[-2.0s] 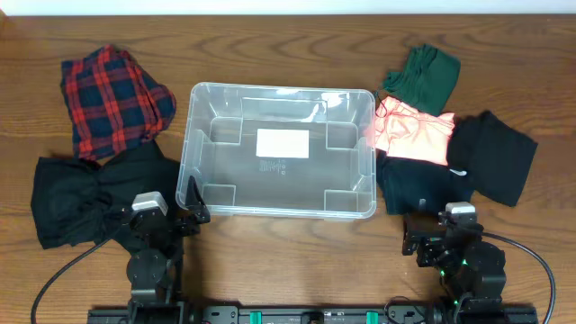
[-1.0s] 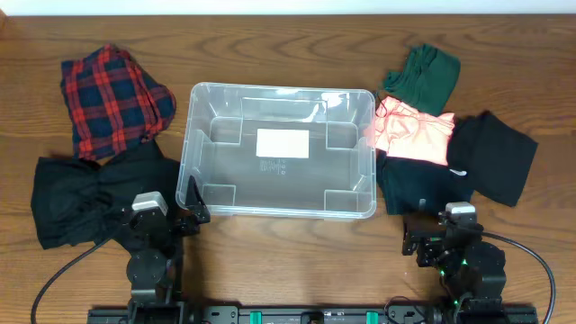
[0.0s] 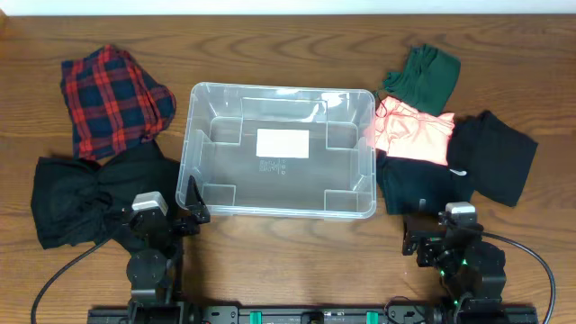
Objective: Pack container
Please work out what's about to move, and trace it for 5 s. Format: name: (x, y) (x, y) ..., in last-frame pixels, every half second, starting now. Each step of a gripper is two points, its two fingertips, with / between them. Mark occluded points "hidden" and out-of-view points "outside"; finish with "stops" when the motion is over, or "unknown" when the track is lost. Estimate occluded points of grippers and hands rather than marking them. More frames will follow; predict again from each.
robot's left gripper: (145, 188)/(190, 179) (145, 188)/(190, 179) (167, 196)/(207, 188) (129, 157)/(179, 141) (62, 199)/(112, 165) (71, 210)/(107, 182) (88, 203)/(114, 188) (98, 197)/(99, 197) (71, 176)/(72, 176) (53, 172)/(54, 171) (85, 201)/(112, 183)

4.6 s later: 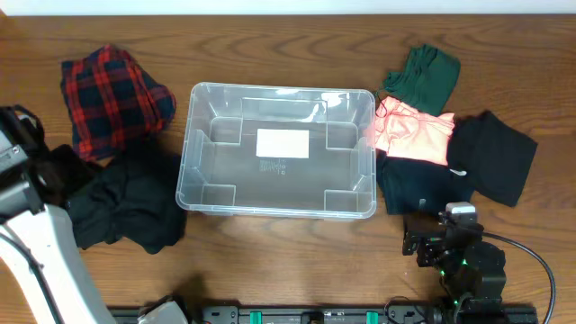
robot's left gripper: (59, 176)/(60, 175) (91, 200)/(118, 183) (105, 193)/(106, 192) (98, 186)/(99, 186) (72, 173)/(73, 172) (84, 187)/(104, 174) (110, 193)/(111, 192) (105, 187)/(106, 187) (79, 168)/(79, 168) (97, 193)/(125, 179) (116, 194)/(117, 194)

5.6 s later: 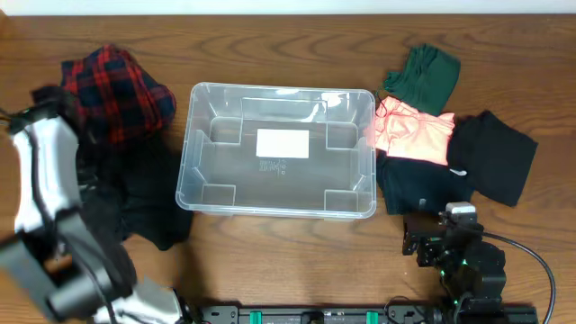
black folded garment: (121, 193) (120, 193) (120, 194) (120, 195) (120, 195) (122, 193) (122, 192) (122, 171) (145, 119) (244, 114) (288, 142)
robot's left gripper: (104, 185)/(105, 185) (74, 178)/(89, 170) (28, 207)/(55, 173) (48, 224)/(61, 192) (48, 223)/(62, 193) (57, 213)/(71, 187) (79, 191)/(79, 189) (37, 156)/(38, 154) (107, 86)/(109, 85) (219, 66)/(222, 66) (287, 95)/(290, 94)

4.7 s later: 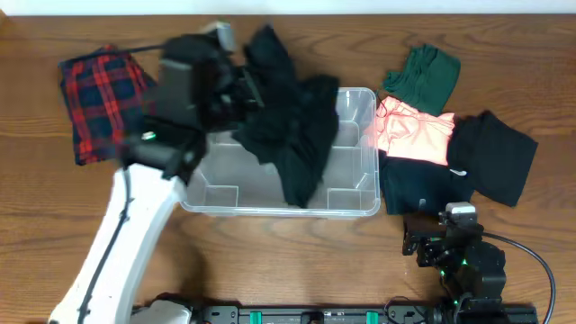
black folded garment: (288, 121) (288, 159) (279, 176) stops
red and navy plaid garment: (115, 105) (115, 105) (115, 105) (115, 105) (115, 105) (115, 105) (118, 102) (127, 96) (113, 90) (179, 67) (314, 108)
clear plastic bin: (281, 150) (284, 162) (284, 174) stops
robot's left gripper: (268, 77)/(270, 76) (274, 114)/(276, 113) (218, 142)/(248, 129) (90, 120)/(124, 86) (72, 139)/(95, 108) (64, 132)/(82, 104) (75, 130)/(93, 103) (105, 114)/(106, 112) (91, 111)/(91, 109) (132, 61)/(134, 61) (294, 105)/(297, 105)

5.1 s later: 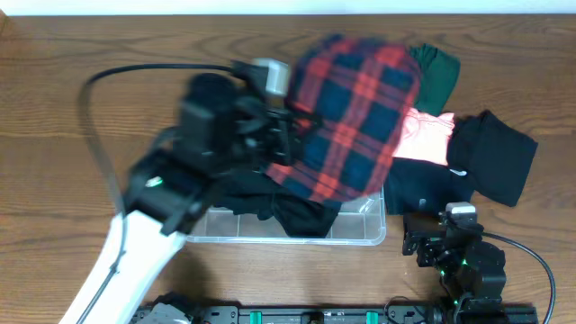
red and navy plaid garment: (344, 120) (305, 147) (273, 169) (268, 175) (268, 176) (269, 181) (269, 185) (270, 183) (275, 173) stops
robot's left gripper: (313, 118)/(316, 119) (289, 152)/(292, 152) (231, 186)/(234, 185) (194, 188)/(237, 181) (227, 127)/(263, 124) (243, 147)/(274, 147) (229, 151)/(267, 152) (235, 209)/(271, 210) (241, 207)/(279, 205) (244, 139)/(285, 141) (242, 144)/(277, 144)

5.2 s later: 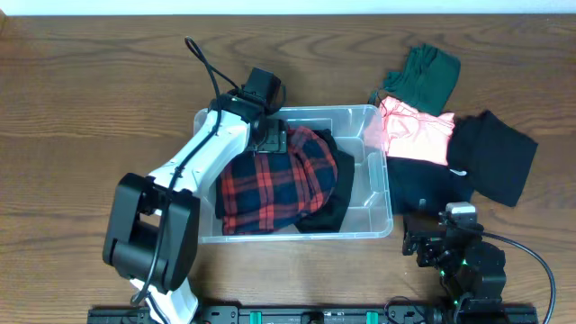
black folded garment: (284, 176) (279, 189) (279, 189) (280, 188) (284, 185) (287, 182) (275, 165) (263, 148) (257, 144) (254, 148) (252, 150)
red and navy plaid garment: (275, 178) (268, 189) (268, 189) (270, 188) (275, 186) (280, 184) (267, 166) (254, 148) (246, 144) (241, 147) (239, 149)
clear plastic bin: (289, 174) (286, 186) (286, 186) (287, 185) (290, 181) (292, 176) (279, 160) (265, 143) (259, 138) (259, 142) (258, 145)
robot's left gripper: (241, 145)/(277, 145) (195, 113)/(246, 108) (91, 154)/(143, 127) (131, 162)/(177, 144) (224, 168)/(259, 174) (250, 171)/(282, 174) (248, 143)/(278, 143) (224, 122)/(255, 125) (220, 134)/(262, 140) (273, 142)/(314, 153) (305, 156)/(345, 173)
robot's right gripper: (407, 216)/(451, 213) (407, 216)/(452, 214) (398, 197)/(436, 191) (400, 153)/(441, 153) (431, 111)/(476, 121) (432, 117)/(479, 124) stops

